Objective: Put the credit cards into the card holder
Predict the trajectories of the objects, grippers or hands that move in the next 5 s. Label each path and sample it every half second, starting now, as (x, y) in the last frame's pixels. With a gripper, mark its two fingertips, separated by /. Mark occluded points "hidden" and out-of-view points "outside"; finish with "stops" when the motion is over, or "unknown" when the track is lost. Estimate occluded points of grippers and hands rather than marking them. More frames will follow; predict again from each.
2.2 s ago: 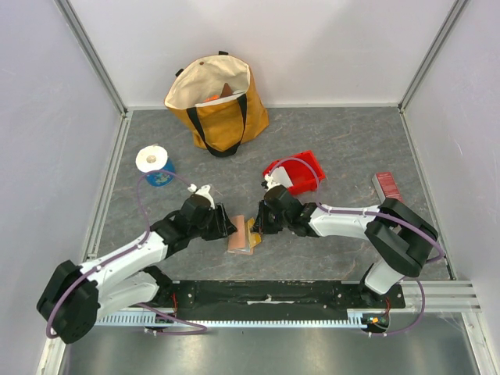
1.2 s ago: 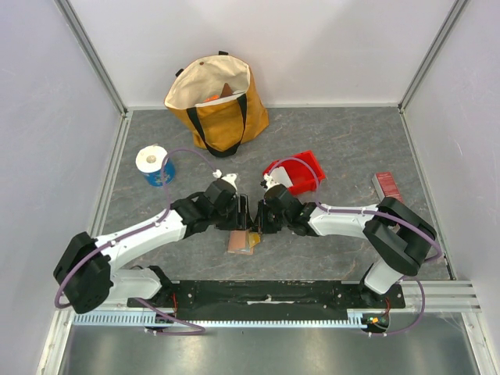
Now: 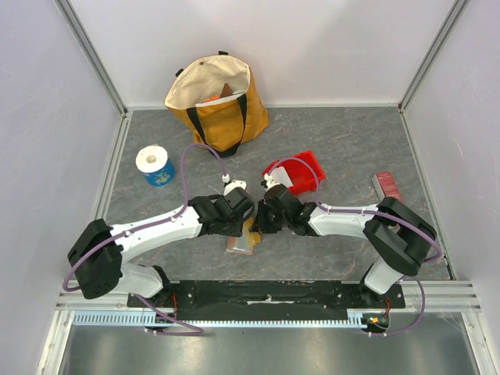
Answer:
brown card holder with blue sleeves: (240, 236) (239, 236) (238, 237) (242, 240) (248, 243) (254, 241) (257, 239) (260, 238) (263, 237) stops
gold credit card: (252, 233) (252, 231) (253, 229) (258, 228) (263, 228) (262, 231) (264, 231) (266, 232) (266, 231) (266, 232) (262, 234)
robot's left gripper: (231, 229)/(238, 230) (232, 227)/(234, 227) (229, 228)/(229, 228) (221, 239)/(221, 239) (229, 240)/(229, 240) (234, 237)/(234, 237) (235, 238)/(235, 238) (239, 238)/(239, 238) (241, 237)/(241, 237) stops
robot's right gripper: (252, 229)/(252, 229) (252, 229)/(252, 229) (252, 228)/(252, 228) (260, 220)/(260, 220) (262, 229)/(262, 229) (251, 227)/(251, 227) (262, 232)/(262, 232) (266, 229)/(266, 229) (265, 229)/(265, 229) (266, 230)/(266, 230) (262, 234)/(262, 234)

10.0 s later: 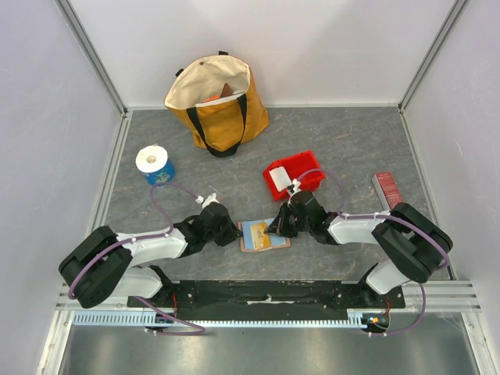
gold credit card: (260, 235) (258, 234) (257, 233) (256, 233) (256, 234) (256, 234) (254, 234) (251, 234) stops
robot's right gripper: (266, 232)/(266, 232) (265, 230)/(265, 230) (261, 232)/(261, 232) (262, 230)/(272, 232) (268, 222)/(278, 224) (254, 227)/(263, 229) (253, 229)/(260, 229) (258, 212)/(270, 211) (280, 167)/(295, 168) (278, 170)/(294, 170) (276, 174)/(289, 175)

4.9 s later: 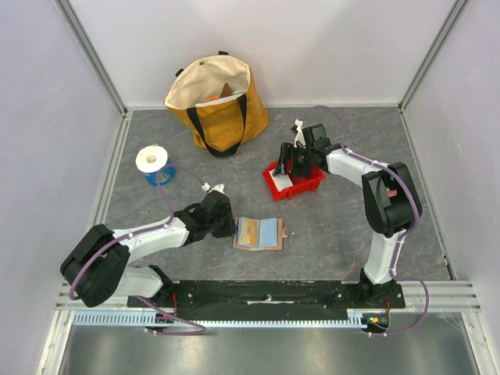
gold credit card: hidden hidden (288, 177) (290, 176) (290, 176) (289, 176) (292, 174) (298, 167) (290, 197) (281, 223) (281, 223)
robot's right gripper: (276, 174)/(289, 175) (278, 173)/(286, 174) (284, 172)/(287, 172) (288, 170)/(289, 170) (287, 170)/(287, 170) (292, 172)/(292, 172) (291, 177)/(291, 177) (300, 156)/(300, 156) (285, 202)/(285, 202) (279, 220)/(279, 220) (282, 219)/(282, 219)

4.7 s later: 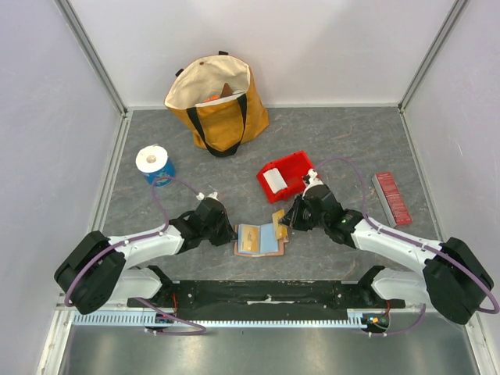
gold credit card: (280, 224) (281, 223) (284, 224) (284, 228) (285, 226) (283, 229) (283, 232) (281, 234) (274, 232) (256, 226) (257, 218)
robot's right gripper: (280, 221)/(280, 221) (282, 219)/(282, 219) (284, 221)/(284, 221) (284, 227)/(284, 227) (286, 224)/(286, 224) (283, 226)/(283, 226) (283, 228)/(283, 228) (283, 231)/(283, 231) (276, 229)/(276, 229) (259, 224)/(259, 224) (256, 214)/(256, 214)

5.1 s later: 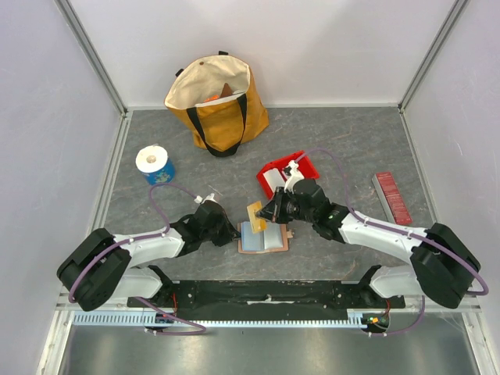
gold credit card: (257, 217) (267, 233) (267, 233) (266, 235) (265, 236) (264, 235) (263, 235) (262, 237) (262, 237) (258, 237) (254, 237)
robot's right gripper: (258, 215)/(258, 215) (267, 230)/(267, 230) (268, 230)/(268, 230) (267, 233)/(267, 233) (265, 234)/(265, 234) (265, 232)/(265, 232) (264, 233)/(264, 233) (261, 230)/(270, 233) (264, 231)/(272, 233) (259, 234)/(265, 235) (256, 235)/(261, 236)

